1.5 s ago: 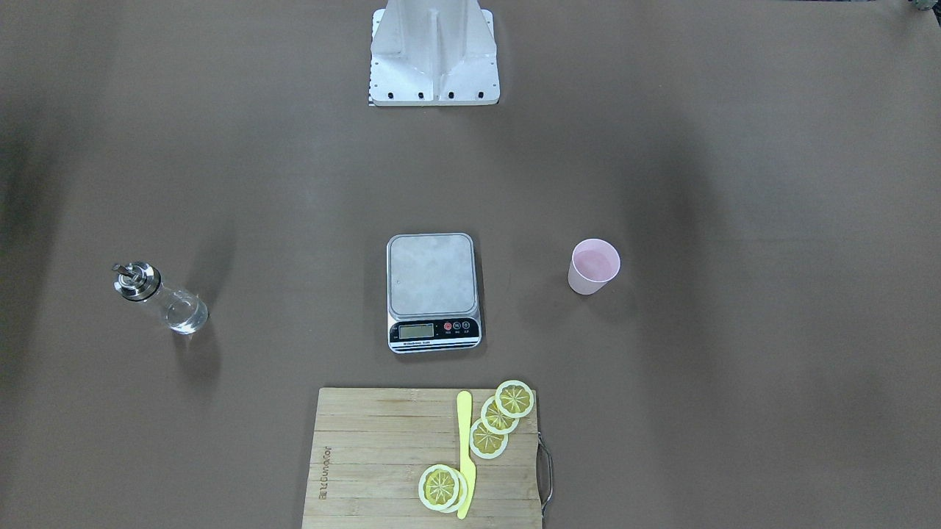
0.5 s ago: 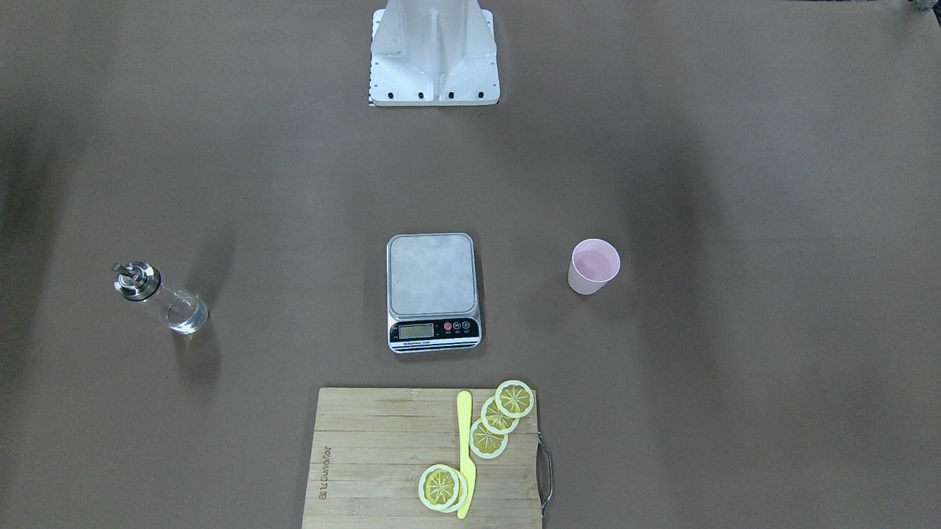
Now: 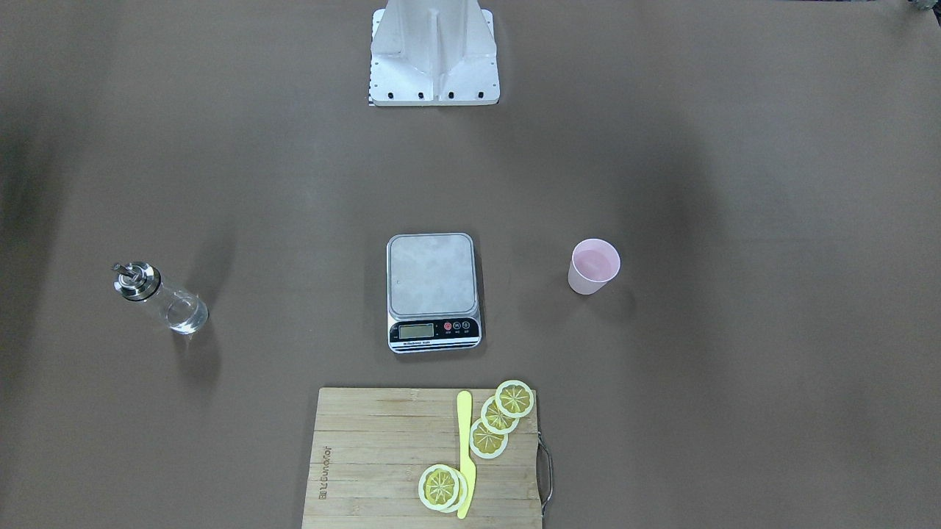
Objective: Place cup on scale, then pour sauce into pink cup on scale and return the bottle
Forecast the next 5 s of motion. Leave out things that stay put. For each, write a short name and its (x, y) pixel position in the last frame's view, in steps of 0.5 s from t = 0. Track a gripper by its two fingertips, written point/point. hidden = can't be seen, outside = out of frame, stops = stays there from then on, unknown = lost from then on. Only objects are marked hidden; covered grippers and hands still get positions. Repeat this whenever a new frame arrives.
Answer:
pink plastic cup: (593, 266) (593, 266) (593, 266) (593, 266) (593, 266) (593, 266) (592, 267) (567, 266) (511, 255) (444, 243) (439, 250)
robot's left gripper: outside outside/(900, 254) (750, 245)/(692, 248) (649, 245)/(596, 250) (643, 257)/(593, 263) (635, 257)/(590, 262) (616, 262)/(600, 265) (607, 267)/(606, 267) (526, 244)/(525, 245) (465, 233)/(464, 234) (455, 247)/(454, 247)

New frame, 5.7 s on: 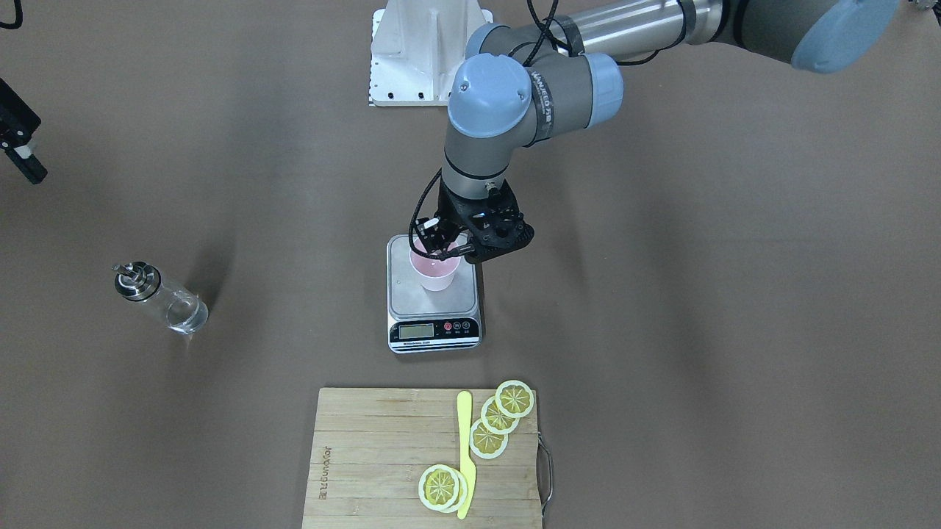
robot's left gripper: (468, 248)/(443, 256) (528, 236)/(477, 252) (578, 240)/(524, 256) (602, 247)/(549, 263) (606, 250)/(553, 266) (610, 251)/(558, 268) stops
robot's right gripper: (37, 180)/outside (86, 169)/(7, 188) (136, 203)/(67, 220) (159, 244)/(96, 256) (164, 269)/(101, 277) (179, 270)/(119, 278) (196, 272)/(137, 278) (198, 280)/(140, 285) (196, 292)/(136, 296) (198, 303)/(138, 307) (197, 308)/(142, 311)

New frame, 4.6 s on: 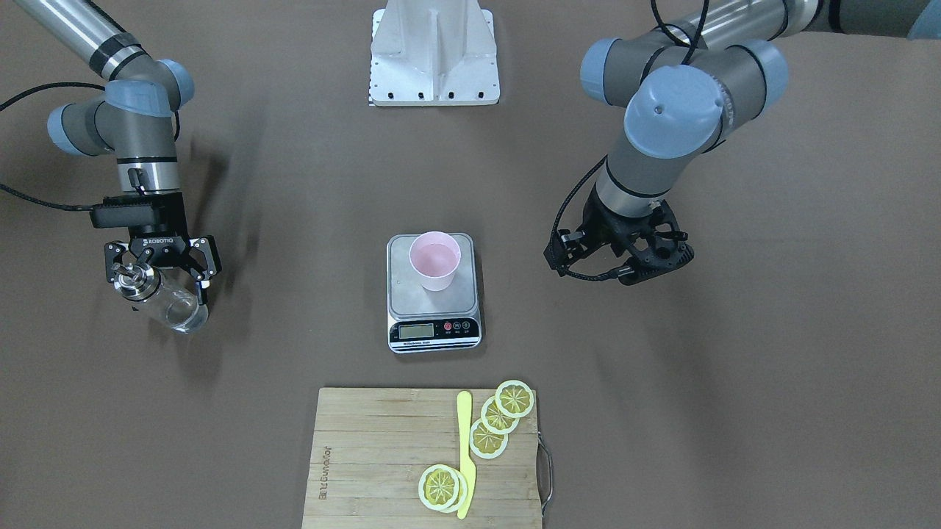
clear glass bottle with metal spout: (163, 300) (165, 299) (167, 297) (197, 290) (252, 277) (303, 265) (307, 260) (311, 254) (315, 248) (313, 249) (285, 259)
robot's left gripper: (613, 254)/(561, 271) (613, 254)/(561, 271) (622, 257)/(569, 274) (704, 278)/(647, 291) (781, 287)/(721, 296) (795, 288)/(735, 296) (804, 293)/(744, 303) stops
robot's right gripper: (199, 305)/(140, 309) (191, 311)/(147, 314) (187, 309)/(139, 313) (229, 311)/(179, 310) (280, 286)/(245, 280) (291, 286)/(271, 277) (286, 282)/(276, 267) (285, 280)/(283, 258) (290, 275)/(293, 249) (291, 275)/(292, 248) (291, 281)/(280, 258)

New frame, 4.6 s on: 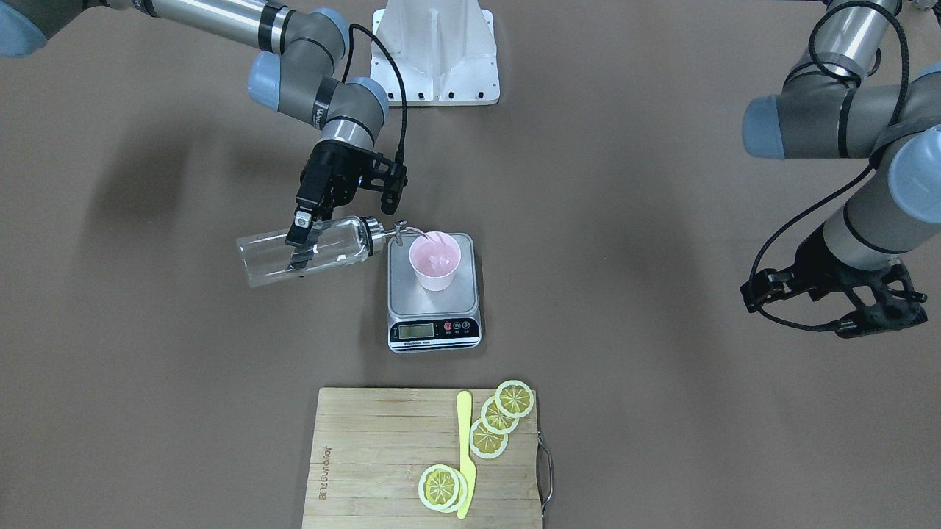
clear glass bottle with metal spout: (313, 250) (274, 263) (234, 275) (194, 288) (138, 296) (81, 304) (52, 303) (47, 297) (59, 292) (81, 290) (87, 289)
robot's right gripper: (291, 276)/(290, 250) (296, 283)/(279, 262) (299, 294)/(264, 284) (215, 311)/(162, 310) (132, 321)/(75, 326) (98, 323)/(51, 326) (81, 314)/(35, 317) (76, 307)/(32, 310) (88, 303)/(44, 306) (105, 298)/(62, 302) (124, 288)/(63, 294)

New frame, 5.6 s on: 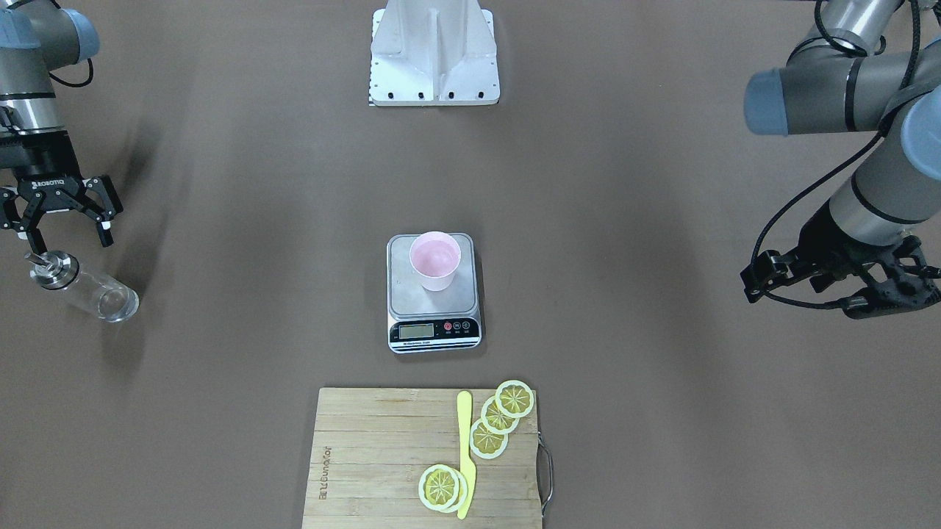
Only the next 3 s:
robot's left gripper: (811, 288)/(750, 296) (813, 288)/(752, 296) (831, 289)/(769, 297) outside/(880, 308) outside outside outside
robot's right gripper: (106, 245)/(44, 252) (84, 208)/(19, 219) outside outside outside outside outside

